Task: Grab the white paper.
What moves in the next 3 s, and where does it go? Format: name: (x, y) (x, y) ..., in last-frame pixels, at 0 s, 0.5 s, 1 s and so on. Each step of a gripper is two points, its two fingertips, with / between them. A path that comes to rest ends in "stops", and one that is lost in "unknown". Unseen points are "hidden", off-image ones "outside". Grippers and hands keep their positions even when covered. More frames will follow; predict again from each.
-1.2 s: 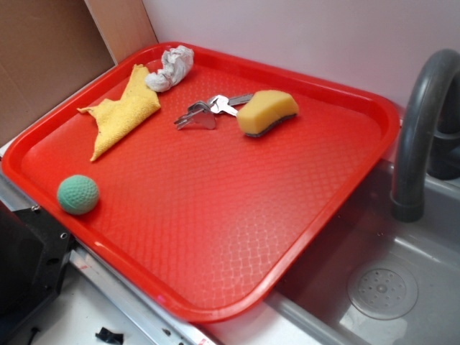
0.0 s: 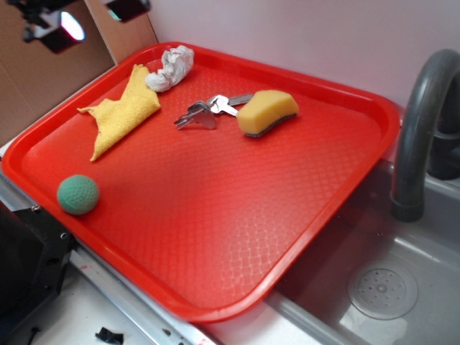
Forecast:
crumpled white paper: (171, 69) (171, 69) (171, 69) (171, 69) (174, 60) (178, 49) (180, 42)
robot's right gripper: (67, 33)/(120, 10) (126, 53)/(172, 27) (144, 67)/(187, 46) (146, 82)/(188, 66) (156, 84)/(187, 72) (165, 83)/(183, 78) (166, 47)/(185, 43)

